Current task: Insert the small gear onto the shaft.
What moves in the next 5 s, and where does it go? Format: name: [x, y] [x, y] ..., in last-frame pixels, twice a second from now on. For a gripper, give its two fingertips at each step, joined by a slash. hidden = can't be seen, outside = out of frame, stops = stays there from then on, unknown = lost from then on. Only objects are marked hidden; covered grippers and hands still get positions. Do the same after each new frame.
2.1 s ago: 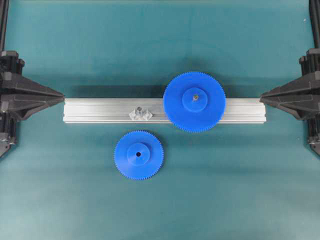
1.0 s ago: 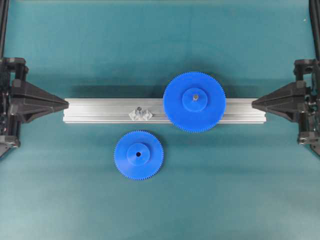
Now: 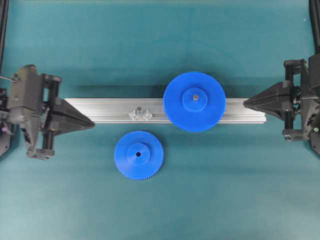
left gripper: [94, 123]/[94, 125] [110, 131]/[110, 134] [124, 138]/[124, 141] [132, 142]/[132, 145] [136, 144]/[136, 148] [138, 146]/[137, 150] [139, 148]/[138, 154] [139, 147]/[138, 155] [139, 143]/[138, 160] [140, 140]/[137, 165] [140, 139]/[137, 168]

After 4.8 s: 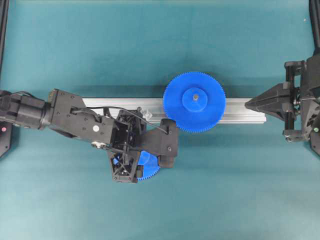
small blue gear: [138, 155] [138, 155] [138, 155] [138, 155] [138, 155] [138, 155] [138, 155] [139, 153] [142, 140] [142, 125] [140, 113]
left gripper: [140, 139]/[137, 168] [140, 139]/[137, 169] [140, 140]/[137, 170] [140, 141]/[137, 169] [140, 143]/[137, 167] [139, 144]/[138, 165] [139, 144]/[138, 164] [140, 142]/[138, 163] [142, 130]/[141, 151] [142, 115]/[141, 136] [140, 102]/[139, 123]

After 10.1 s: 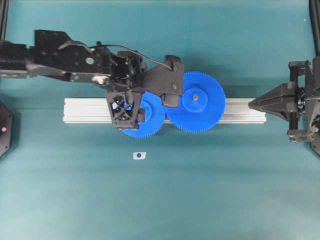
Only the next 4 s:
left gripper: [142, 98]/[141, 119] [139, 104]/[138, 117] [136, 109]/[136, 116] [134, 114]/[134, 116] [134, 114]/[134, 116] stops

